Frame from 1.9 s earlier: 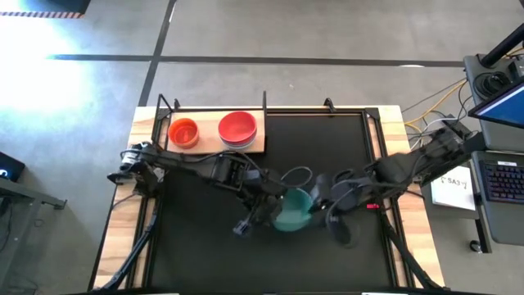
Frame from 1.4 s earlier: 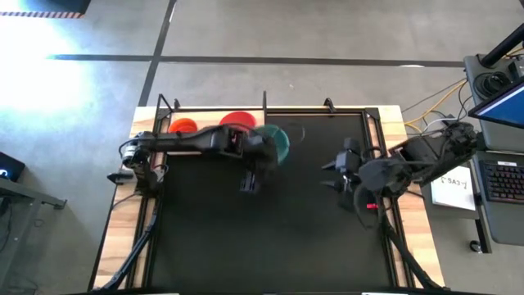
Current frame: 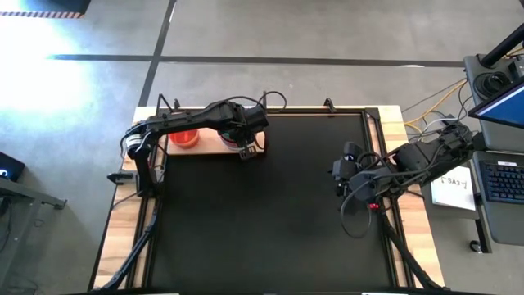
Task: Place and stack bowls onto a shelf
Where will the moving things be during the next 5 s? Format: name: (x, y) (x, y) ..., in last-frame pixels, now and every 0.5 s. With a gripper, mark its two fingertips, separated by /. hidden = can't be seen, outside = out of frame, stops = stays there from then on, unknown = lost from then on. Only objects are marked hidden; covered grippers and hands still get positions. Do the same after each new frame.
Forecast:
left gripper: (228, 132)/(224, 135) (228, 134)/(222, 138) (232, 131)/(220, 140) (233, 131)/(221, 141) (231, 132)/(219, 143) (232, 131)/(230, 147) (213, 152)/(217, 162) (210, 155)/(214, 165) (213, 161)/(217, 170) (216, 167)/(220, 175) (214, 170)/(218, 178)
right gripper: (327, 172)/(335, 188) (327, 172)/(335, 188) (326, 171)/(335, 188) (325, 171)/(332, 188) (326, 171)/(324, 185) (327, 170)/(324, 184) (323, 175)/(322, 187) stops

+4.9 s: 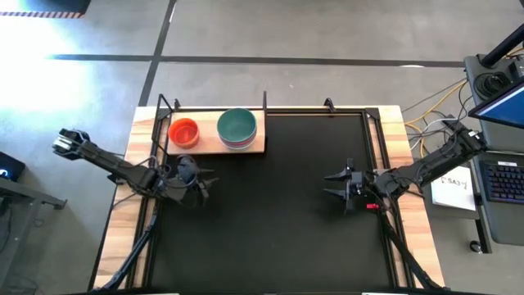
left gripper: (215, 170)/(219, 179) (210, 168)/(214, 175) (205, 159)/(209, 166) (203, 157)/(208, 162) (201, 154)/(206, 159) (196, 148)/(199, 154) stops

